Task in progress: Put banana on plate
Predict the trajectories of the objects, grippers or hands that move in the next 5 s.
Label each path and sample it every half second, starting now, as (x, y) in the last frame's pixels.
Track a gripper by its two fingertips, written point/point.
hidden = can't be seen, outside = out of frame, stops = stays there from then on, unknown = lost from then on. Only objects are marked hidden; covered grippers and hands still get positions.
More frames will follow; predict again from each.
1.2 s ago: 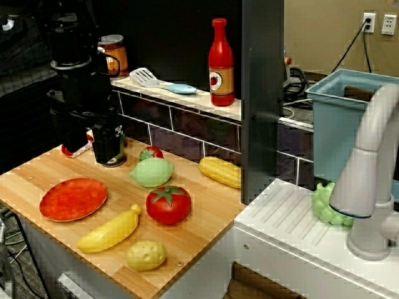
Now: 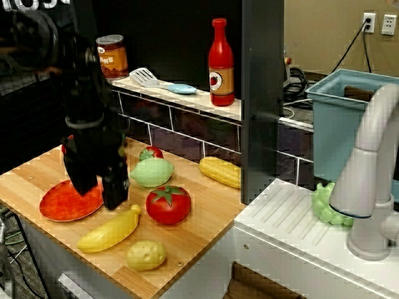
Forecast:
yellow toy banana: (111, 232) (111, 232) (111, 232) (111, 232) (111, 232) (108, 232) (102, 233) (93, 225) (72, 187) (58, 169) (50, 163)
black robot gripper: (84, 192)/(112, 207) (85, 197)/(112, 211) (86, 202)/(112, 215) (83, 208)/(109, 221) (82, 215)/(107, 229) (83, 220)/(108, 235) (84, 225)/(108, 241) (80, 222)/(105, 238) (62, 184)/(85, 197) (49, 167)/(71, 179) (40, 163)/(62, 176)

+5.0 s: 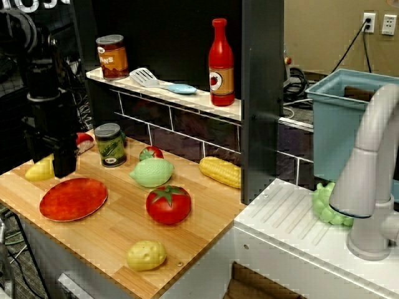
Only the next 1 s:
yellow toy banana: (50, 163) (65, 184) (83, 193)
black robot gripper: (40, 163)/(62, 176) (41, 173)/(65, 185) (42, 177)/(67, 188)

